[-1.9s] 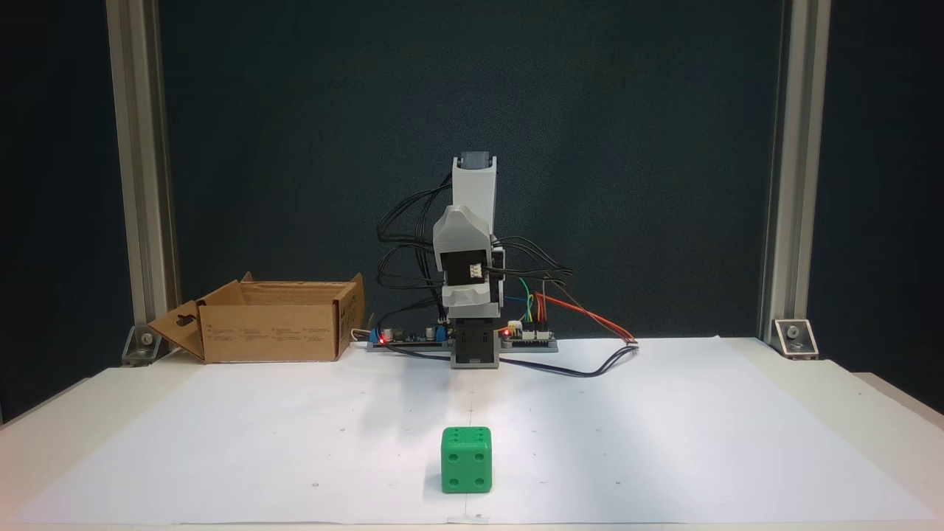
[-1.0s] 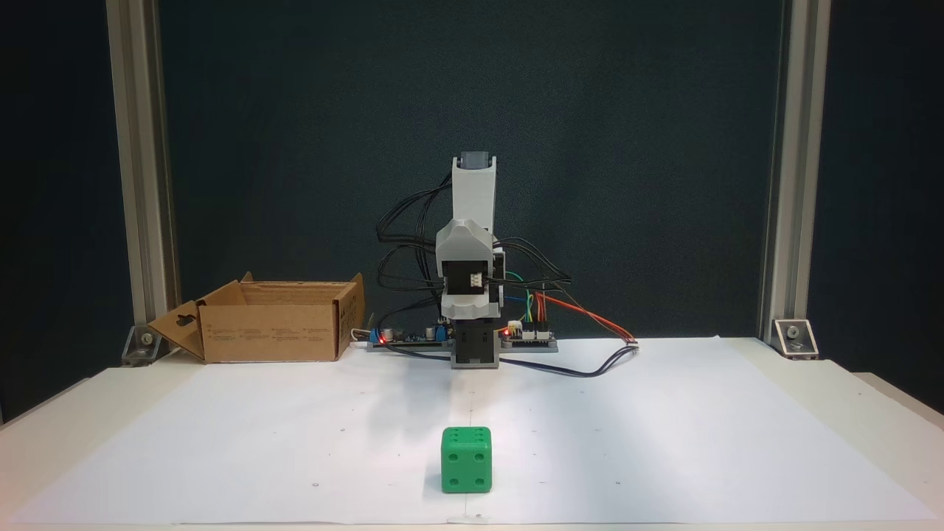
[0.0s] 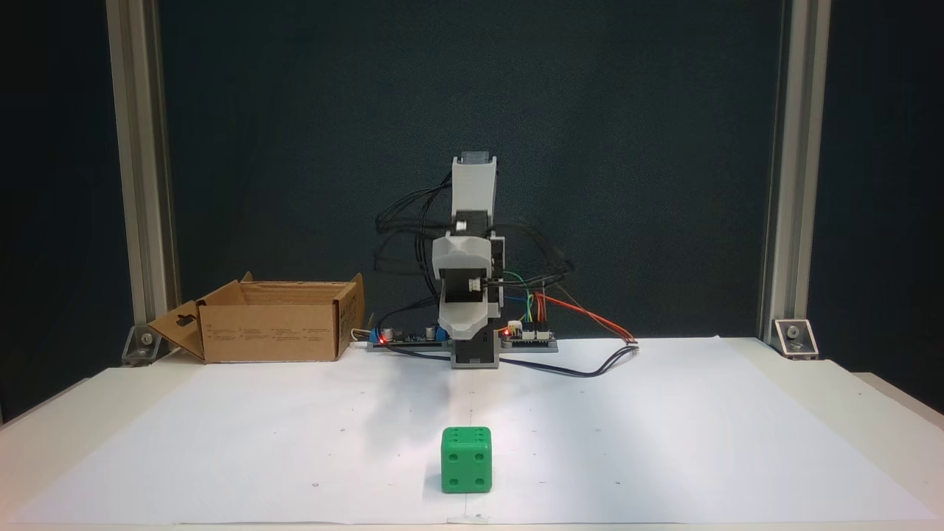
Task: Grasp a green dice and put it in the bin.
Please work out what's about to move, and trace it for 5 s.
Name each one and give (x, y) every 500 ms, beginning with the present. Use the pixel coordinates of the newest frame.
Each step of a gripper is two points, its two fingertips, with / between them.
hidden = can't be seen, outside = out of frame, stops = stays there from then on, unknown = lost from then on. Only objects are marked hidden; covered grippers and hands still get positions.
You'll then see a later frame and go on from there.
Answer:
gripper: (466, 184)/(465, 248) (458, 222)/(459, 282) (457, 152)/(460, 211) (458, 180)/(464, 228) (461, 221)/(467, 261) (461, 284)/(468, 313) (460, 354)/(467, 369) (458, 409)/(467, 416) (456, 442)/(467, 444) (458, 490)/(468, 480) (458, 517)/(468, 503)

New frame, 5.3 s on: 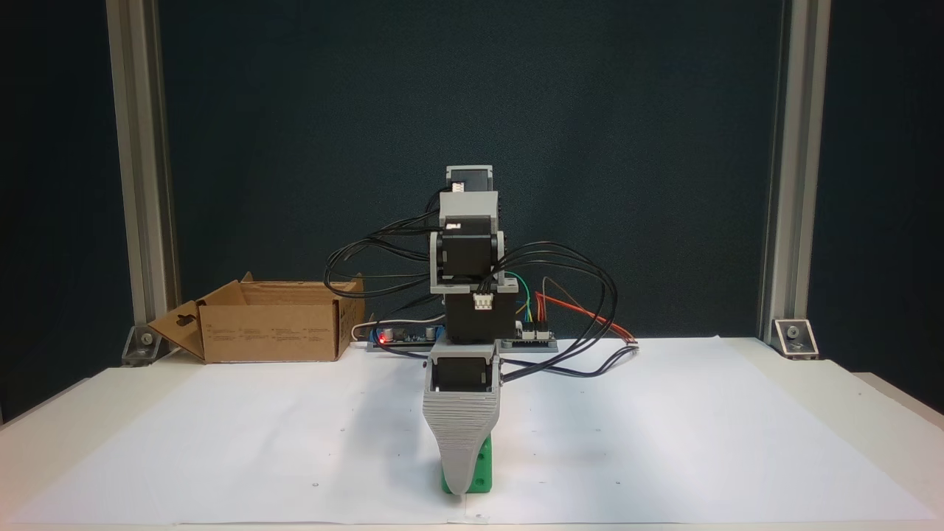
green dice: (466, 459) (465, 418) (465, 377) (384, 302) (298, 241) (285, 276) hidden hidden hidden hidden hidden
gripper: (458, 517)/(468, 504) (462, 523)/(467, 517) (460, 463)/(465, 460) (408, 224)/(418, 247) (202, 205)/(226, 224) (224, 269)/(247, 278) (206, 268)/(242, 283) (181, 166)/(216, 201) (326, 107)/(351, 174) (464, 239)/(468, 296) (467, 250)/(470, 311)

